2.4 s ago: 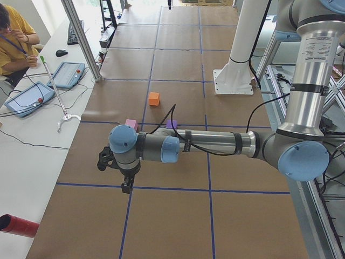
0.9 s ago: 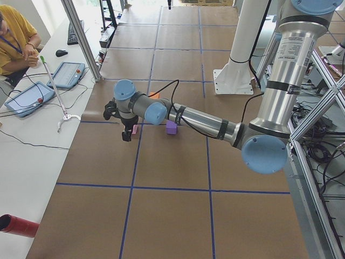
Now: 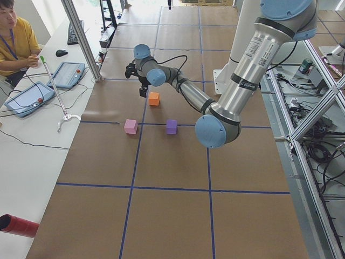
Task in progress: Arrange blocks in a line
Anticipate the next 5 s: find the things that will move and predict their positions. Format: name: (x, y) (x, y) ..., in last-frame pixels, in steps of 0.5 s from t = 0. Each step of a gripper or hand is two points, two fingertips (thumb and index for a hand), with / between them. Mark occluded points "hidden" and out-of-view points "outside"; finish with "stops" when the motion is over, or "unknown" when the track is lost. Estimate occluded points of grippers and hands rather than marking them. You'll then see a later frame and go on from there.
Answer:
orange block: (154, 99) (154, 99) (154, 99) (154, 99) (154, 99) (154, 99) (154, 99) (154, 99) (152, 98) (148, 97) (146, 110)
left gripper: (143, 97)/(144, 93) (145, 97)/(146, 93) (147, 98)/(149, 93) (148, 98)/(150, 94) (148, 100)/(150, 95) (150, 101)/(152, 96) (151, 101)/(152, 97) (151, 102)/(153, 97) (149, 102)/(151, 97) (144, 101)/(147, 96) (143, 114)/(145, 108)

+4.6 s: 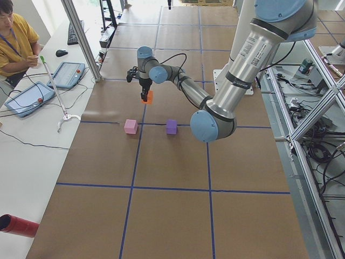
orange block: (147, 97) (146, 111) (146, 124) (146, 125) (148, 125) stops
left gripper: (144, 101)/(146, 96) (143, 116)/(145, 109) (142, 129)/(144, 122) (142, 130)/(145, 123) (144, 130)/(146, 123) (146, 130)/(147, 124) (146, 131)/(148, 124) (145, 132)/(148, 123) (140, 125)/(143, 118) (134, 122)/(136, 117) (119, 145)/(122, 138)
human hand on the left: outside outside (14, 24)/(10, 27) (14, 23)/(9, 25) (14, 25)/(10, 27) (14, 27)/(10, 28) (16, 30)/(12, 32) (21, 36)/(16, 39) (20, 37)/(15, 40) (20, 36)/(14, 39) (18, 29)/(12, 31)

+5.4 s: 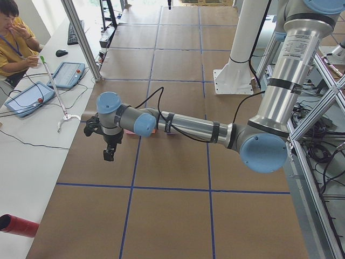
left gripper: (108, 161)/(112, 153) (108, 182)/(111, 173) (113, 186)/(116, 178) (118, 189)/(121, 181) (123, 193)/(126, 184) (124, 196)/(127, 187) (125, 198)/(128, 190) (127, 196)/(130, 188) (129, 197)/(132, 189) (132, 199)/(134, 191) (136, 202)/(138, 193)
human hand on the left: (16, 24)/(10, 25) (15, 20)/(11, 17) (16, 25)/(12, 24) (18, 30)/(13, 31) (19, 36)/(15, 39) outside outside outside outside outside outside

